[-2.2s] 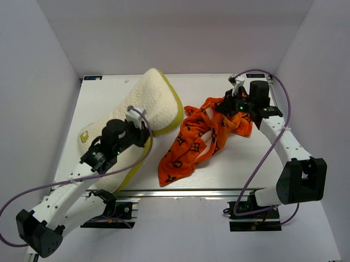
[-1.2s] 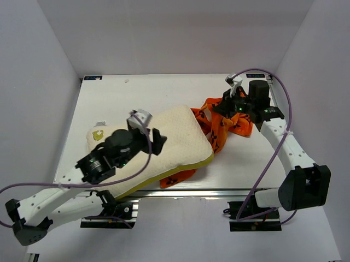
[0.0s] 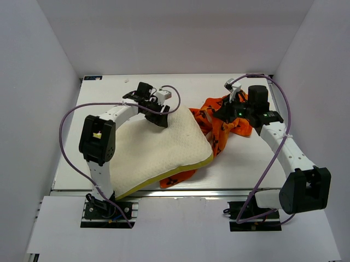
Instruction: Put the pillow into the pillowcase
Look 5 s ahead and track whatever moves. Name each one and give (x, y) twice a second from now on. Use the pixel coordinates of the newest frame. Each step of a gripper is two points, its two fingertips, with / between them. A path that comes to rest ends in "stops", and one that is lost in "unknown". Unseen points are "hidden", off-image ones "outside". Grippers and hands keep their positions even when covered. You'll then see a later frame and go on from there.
cream pillow with yellow edge: (147, 150) (145, 147) (141, 136) (137, 136) (144, 137) (152, 145) (160, 148) (170, 153) (171, 153) (172, 153) (173, 149)
orange patterned pillowcase: (207, 136) (207, 137) (207, 137) (206, 137) (209, 138) (215, 139) (220, 139) (224, 139) (224, 138) (223, 144) (222, 140)
robot's left gripper: (159, 122)/(167, 126) (161, 122)/(161, 122) (150, 102)/(150, 102) (149, 100)/(149, 100) (166, 103)/(166, 103) (177, 118)/(177, 118) (185, 123)/(185, 123) (195, 130)/(195, 130) (200, 135)/(200, 135) (202, 131)/(202, 131) (194, 116)/(194, 116)
robot's right gripper: (213, 114)/(213, 114) (213, 114)/(213, 114) (211, 110)/(211, 110) (212, 112)/(212, 112) (205, 111)/(205, 111) (207, 101)/(207, 101) (208, 91)/(208, 91) (205, 89)/(205, 89) (199, 83)/(199, 83) (195, 105)/(195, 105) (192, 110)/(192, 110)

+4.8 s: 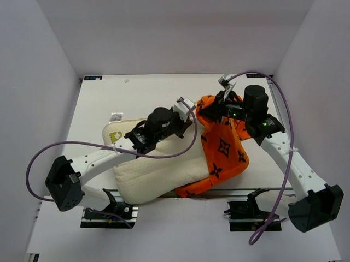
cream pillow with yellow edge: (172, 152) (174, 145) (176, 139) (170, 136) (167, 134) (167, 134) (167, 134) (168, 129) (186, 107) (186, 97) (151, 107)
orange patterned pillowcase: (223, 144) (222, 135) (222, 125) (215, 117) (212, 115) (212, 115) (212, 114) (209, 111) (224, 91) (216, 76) (170, 76)
robot's left gripper: (191, 121)/(191, 121) (196, 108)/(196, 108) (188, 101)/(188, 101) (164, 96)/(177, 98) (184, 131)/(196, 144) (177, 149)/(189, 161) (180, 151)/(182, 152) (182, 139)/(182, 139) (194, 96)/(194, 96) (182, 87)/(182, 87) (136, 92)/(136, 92)
robot's right gripper: (198, 112)/(198, 112) (184, 97)/(184, 97) (183, 96)/(187, 92) (209, 99)/(217, 93) (215, 130)/(224, 125) (210, 141)/(219, 140) (206, 136)/(213, 137) (204, 128)/(204, 128) (196, 97)/(196, 97) (187, 70)/(187, 70) (151, 87)/(155, 87)

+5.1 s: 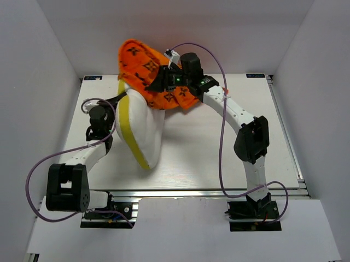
cream pillow with yellow edge: (142, 109) (137, 112) (133, 125) (132, 126) (135, 129) (141, 132) (152, 129) (169, 120) (185, 84) (192, 109) (158, 142)
orange patterned pillowcase: (159, 76) (133, 80) (129, 89) (129, 90) (131, 91) (135, 92) (142, 92) (149, 91) (218, 60) (212, 70) (146, 111)
robot's left gripper: (125, 95)/(125, 94) (103, 108)/(106, 96) (99, 115)/(108, 104) (141, 95)/(155, 95) (139, 99)/(151, 105) (144, 103)/(149, 106) (159, 93)/(159, 93) (189, 87)/(189, 87) (211, 56)/(211, 56) (188, 96)/(188, 96) (171, 124)/(172, 123)
robot's right gripper: (149, 88)/(154, 87) (176, 91)/(184, 88) (176, 109)/(187, 107) (155, 123)/(165, 125) (159, 125)/(159, 125) (163, 123)/(163, 123) (175, 112)/(175, 112) (182, 89)/(182, 89) (202, 54)/(202, 54) (192, 77)/(192, 77) (166, 117)/(166, 117)

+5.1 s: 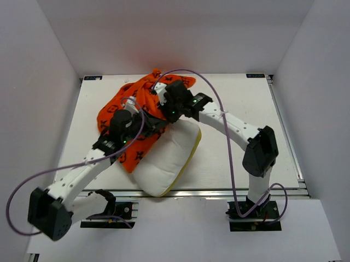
cream pillow with yellow edge: (154, 145) (157, 153) (157, 153) (157, 153) (154, 156) (151, 156) (157, 139) (163, 122) (159, 119) stops
orange patterned pillowcase: (138, 116) (125, 126) (125, 127) (125, 127) (124, 126) (125, 124) (135, 110) (146, 97) stops
robot's left gripper: (168, 125)/(169, 123) (154, 123)/(163, 117) (167, 133)/(179, 127) (173, 112)/(190, 109) (173, 137)/(189, 142) (175, 143)/(175, 143) (211, 93)/(211, 93) (175, 110)/(175, 110) (149, 129)/(149, 129) (152, 128)/(152, 128) (153, 127)/(153, 127)
robot's right gripper: (164, 119)/(165, 118) (182, 105)/(194, 95) (203, 111)/(217, 104) (203, 111)/(216, 105) (215, 114)/(229, 109) (220, 115)/(234, 111) (231, 103)/(246, 100) (228, 87)/(243, 78) (205, 93)/(217, 84) (164, 79)/(175, 70) (160, 72)/(163, 70)

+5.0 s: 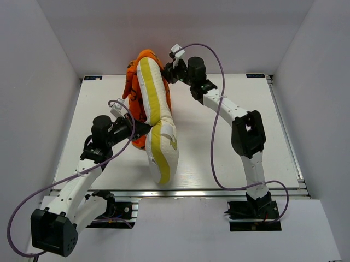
cream pillow with yellow edge: (157, 119) (158, 120) (163, 124) (169, 125) (164, 123) (172, 124) (179, 123) (184, 131) (186, 132) (186, 133) (179, 125)
orange patterned pillowcase: (145, 95) (154, 92) (185, 95) (180, 96) (188, 96) (220, 109) (222, 108) (217, 111) (215, 112) (218, 113) (212, 103)
robot's left gripper: (153, 127)/(153, 127) (154, 122)/(154, 122) (157, 123)/(157, 123) (177, 131)/(177, 131) (152, 113)/(152, 113) (150, 108)/(150, 108) (168, 112)/(168, 112) (175, 130)/(175, 130) (175, 129)/(175, 129) (176, 130)/(176, 130) (175, 115)/(175, 115)
robot's right gripper: (160, 72)/(163, 68) (167, 91)/(167, 91) (175, 84)/(175, 84) (167, 88)/(167, 88) (197, 117)/(197, 117) (202, 128)/(202, 128) (197, 128)/(201, 116) (214, 88)/(232, 74) (218, 92)/(232, 83) (235, 93)/(235, 93) (194, 78)/(194, 78)

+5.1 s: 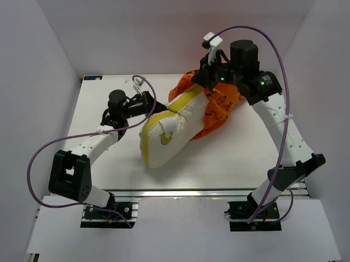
cream pillow with yellow edge: (177, 123) (177, 119) (172, 115) (165, 114) (160, 114) (160, 113) (163, 110) (169, 101) (159, 101) (160, 106) (161, 107)
orange patterned pillowcase: (211, 100) (205, 93) (190, 87) (180, 87) (178, 90) (178, 90) (178, 88) (180, 86) (178, 107) (179, 105) (180, 104)
robot's left gripper: (171, 110)/(171, 110) (169, 99)/(169, 99) (156, 100)/(156, 100) (118, 95)/(126, 83) (125, 121)/(136, 114) (145, 150)/(156, 141) (156, 141)/(156, 140) (162, 122)/(162, 122) (150, 92)/(150, 91) (164, 98)/(165, 98) (152, 102)/(153, 102)
robot's right gripper: (190, 79)/(190, 79) (153, 85)/(153, 85) (148, 103)/(148, 103) (176, 77)/(188, 66) (194, 125)/(203, 114) (187, 110)/(195, 101) (188, 105)/(188, 105) (156, 106)/(156, 106) (191, 110)/(191, 110) (166, 98)/(166, 98) (181, 98)/(181, 98)

